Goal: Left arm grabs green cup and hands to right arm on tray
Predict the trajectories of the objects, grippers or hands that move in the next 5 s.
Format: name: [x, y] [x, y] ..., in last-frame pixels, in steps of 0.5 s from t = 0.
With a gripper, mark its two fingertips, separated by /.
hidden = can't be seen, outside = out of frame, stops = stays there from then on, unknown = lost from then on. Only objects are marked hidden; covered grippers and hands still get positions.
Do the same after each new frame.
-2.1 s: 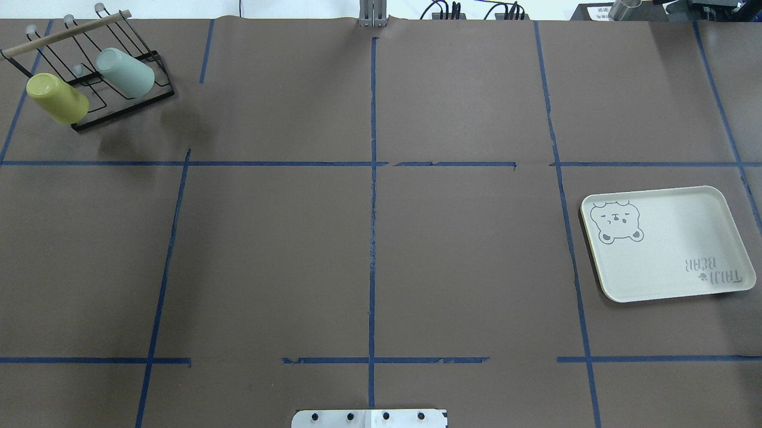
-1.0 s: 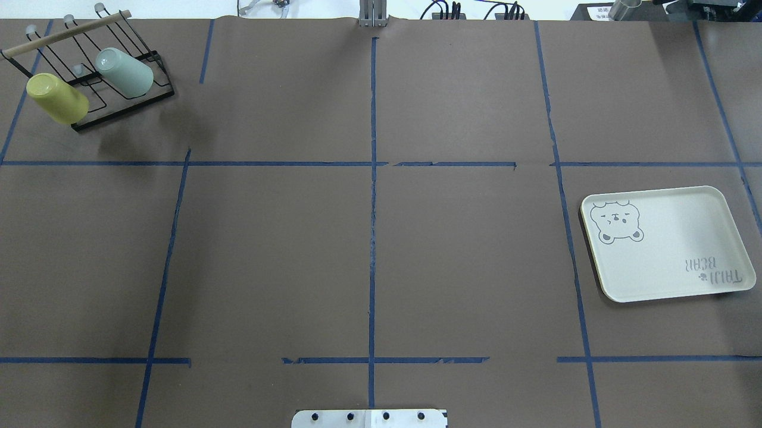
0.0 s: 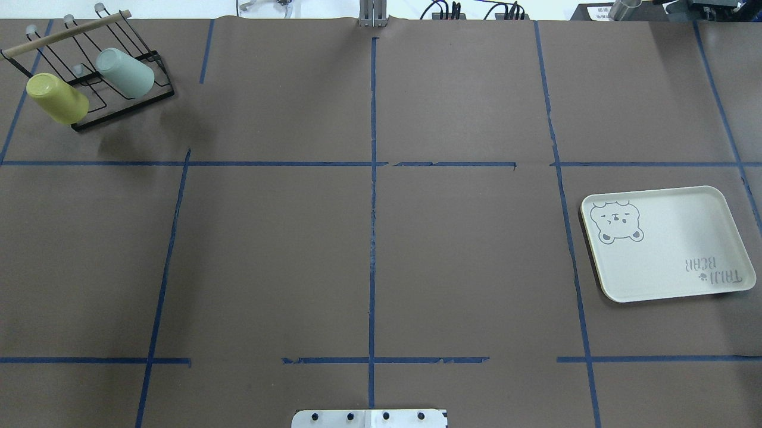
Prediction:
robot's left gripper: outside outside outside/[23, 123] [52, 68]/[96, 75] [69, 56]/[114, 54] [77, 49]/[122, 45] [89, 53]/[134, 50] [93, 62]/[137, 60] [93, 66]/[137, 64] [97, 70]/[139, 69] [106, 70]/[137, 69]

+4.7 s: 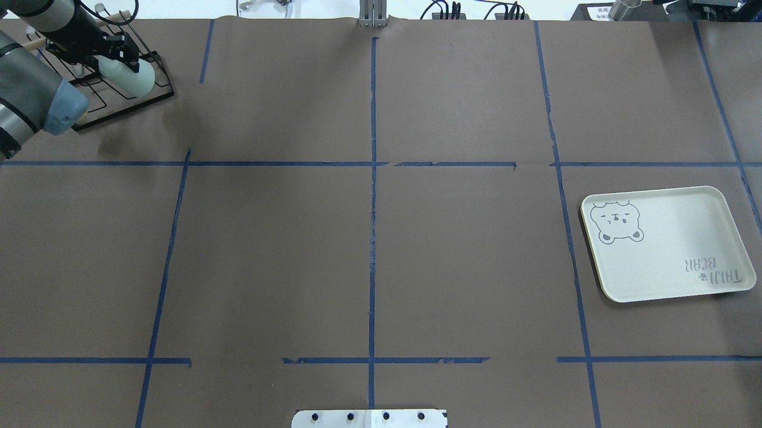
pale green cup: [126, 73] [117, 65] [100, 54] [114, 58] [183, 94] [260, 130] [323, 151] [370, 177] [395, 196] [414, 208] [420, 213]
robot's left gripper: [103, 71]/[139, 70] [97, 64]/[128, 62] [73, 54]/[106, 51] [74, 46]/[109, 42] [159, 96]/[192, 88] [241, 135]/[271, 127] [304, 157]/[330, 144] [348, 188]/[370, 169] [374, 212]/[391, 188] [394, 227]/[406, 198] [397, 233]/[406, 200]
robot's right gripper: outside outside outside outside outside [737, 160]/outside [652, 162]/[682, 178] [597, 181]/[614, 202] [581, 184]/[582, 212] [571, 185]/[560, 223] [538, 238]/[514, 276]

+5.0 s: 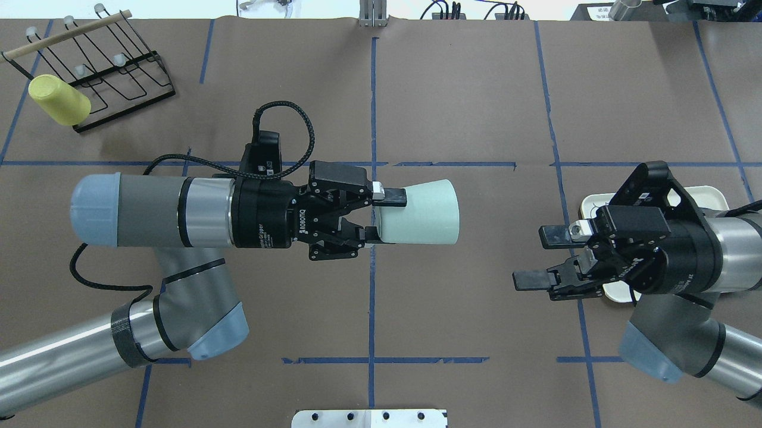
pale green cup: [420, 213] [422, 215] [427, 236] [432, 251] [435, 254] [437, 257] [439, 259] [443, 261] [450, 263] [460, 261] [528, 220]
robot's left gripper: [397, 233]/[406, 200] [399, 237]/[407, 200] [404, 260]/[412, 220] [409, 274]/[418, 235] [412, 276]/[421, 237] [416, 281]/[425, 241] [416, 281]/[425, 241] [412, 283]/[423, 237] [406, 285]/[418, 229] [404, 282]/[415, 225] [394, 258]/[402, 201]
robot's right gripper: [536, 239]/[511, 277] [512, 245]/[487, 282] [505, 229]/[481, 263] [504, 222]/[479, 256] [493, 217]/[467, 252] [478, 218]/[457, 251] [458, 236]/[450, 249] [453, 244]/[451, 247] [454, 245]/[453, 247] [475, 248]/[474, 249] [543, 199]/[542, 200]

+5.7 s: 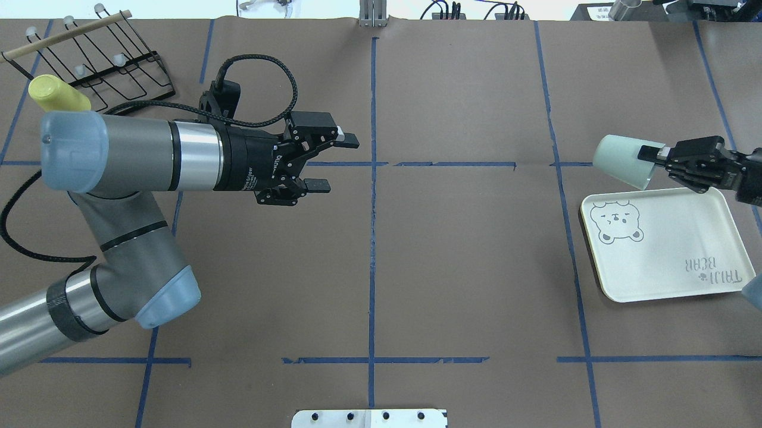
pale green cup: [626, 160] [684, 169] [684, 206] [683, 221] [690, 233] [671, 230] stops
robot's left gripper: [328, 183]/[353, 143] [245, 161]/[288, 144] [149, 146]/[202, 147] [125, 144]/[179, 148] [119, 146]/[174, 150] [116, 148]/[171, 152] [115, 148]/[170, 152] [84, 152]/[140, 159] outside/[30, 171] outside outside
robot's right gripper: [638, 151]/[638, 152] [687, 156]/[688, 157] [676, 199]/[677, 200] [670, 215]/[672, 215] [673, 230]/[675, 229] [661, 225]/[665, 224] [651, 218]/[683, 214] [692, 172]/[743, 169] outside outside outside

